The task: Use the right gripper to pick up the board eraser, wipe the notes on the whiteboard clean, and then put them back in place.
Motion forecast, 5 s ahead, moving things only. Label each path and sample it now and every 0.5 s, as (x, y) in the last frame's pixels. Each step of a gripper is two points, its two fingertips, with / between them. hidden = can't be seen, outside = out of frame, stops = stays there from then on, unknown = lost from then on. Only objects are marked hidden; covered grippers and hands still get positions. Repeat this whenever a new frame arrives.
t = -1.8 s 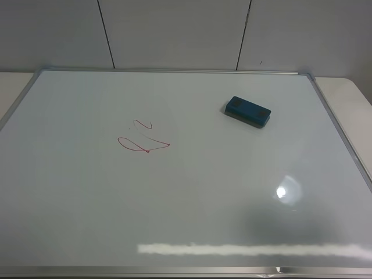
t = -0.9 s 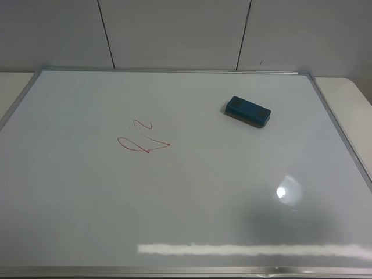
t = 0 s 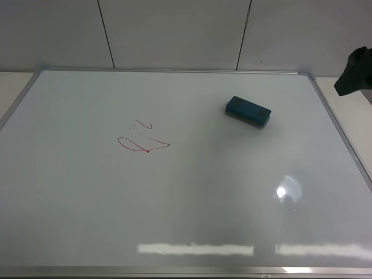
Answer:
blue board eraser: (248, 112) (248, 112) (248, 112) (248, 112) (248, 112) (248, 112) (248, 112) (248, 112) (248, 112) (248, 109) (247, 102)
black robot gripper: (338, 95)/(336, 88) (287, 94)/(285, 89) (260, 104)/(257, 99) (241, 109)/(242, 103) (230, 115)/(235, 105) (235, 120)/(245, 104) (236, 124)/(250, 106) (239, 121)/(249, 107) (241, 119)/(249, 108) (241, 116)/(249, 105) (238, 108)/(248, 98)

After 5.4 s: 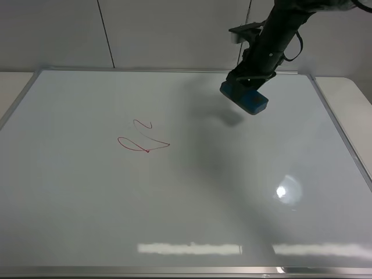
blue board eraser: (244, 96) (206, 111) (169, 126) (131, 141) (127, 145) (136, 143) (151, 134) (155, 132) (134, 142) (114, 154) (125, 150)
black robot gripper: (234, 101)/(246, 91) (196, 115)/(210, 106) (158, 129)/(175, 121) (120, 143)/(140, 137) (116, 148)/(136, 141) (125, 147)/(144, 138) (141, 138)/(160, 130) (144, 136)/(163, 128) (124, 146)/(143, 138) (103, 159)/(123, 149) (114, 155)/(133, 145)

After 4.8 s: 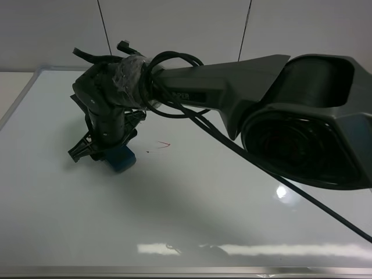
blue board eraser: (115, 153) (146, 142) (166, 143) (157, 151) (131, 153) (145, 136) (156, 125) (128, 132) (127, 135) (137, 132) (154, 124)
black robot gripper: (103, 159)/(123, 149) (136, 147)/(155, 138) (156, 148)/(175, 139) (146, 156)/(166, 146) (119, 159)/(139, 149) (135, 140)/(154, 133) (146, 128)/(165, 123) (117, 135)/(138, 129) (115, 139)/(136, 132) (126, 137)/(146, 129) (143, 131)/(164, 121)

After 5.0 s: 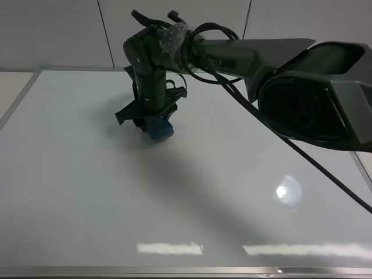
blue board eraser: (156, 123) (183, 128) (254, 136) (322, 144) (328, 150) (321, 159) (319, 160) (317, 164) (320, 164) stops
black robot gripper: (145, 130)/(165, 120) (170, 135)/(192, 125) (238, 140)/(261, 132) (303, 146)/(327, 139) (311, 154)/(333, 145) (306, 164)/(327, 153) (304, 165)/(325, 155) (300, 165)/(327, 153) (292, 166)/(333, 151) (298, 144)/(329, 139) (304, 122)/(325, 126)

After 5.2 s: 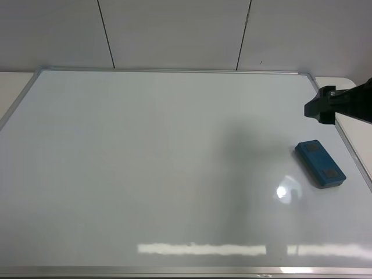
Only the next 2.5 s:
black robot gripper: (306, 113)/(323, 121) (344, 77)/(349, 70) outside outside outside outside

